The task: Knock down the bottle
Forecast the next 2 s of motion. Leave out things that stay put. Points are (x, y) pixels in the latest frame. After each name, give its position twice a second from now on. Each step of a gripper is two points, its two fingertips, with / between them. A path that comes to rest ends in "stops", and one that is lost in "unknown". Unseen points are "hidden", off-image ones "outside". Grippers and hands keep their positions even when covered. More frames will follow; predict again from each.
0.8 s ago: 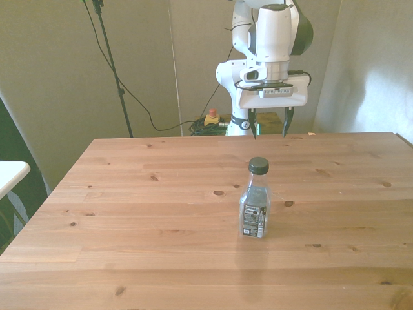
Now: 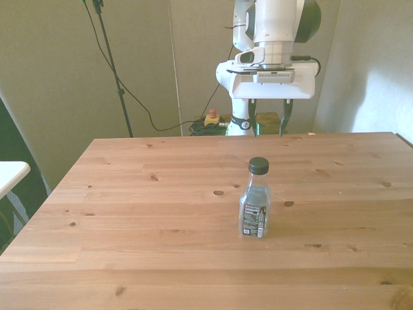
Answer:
clear plastic bottle with dark cap: (255, 201) (255, 201) (255, 201) (255, 206) (237, 261)
robot gripper: (256, 137)/(281, 137) (263, 157)/(276, 158) (256, 166)/(258, 166) (263, 177)/(265, 177) (249, 217)/(252, 217)

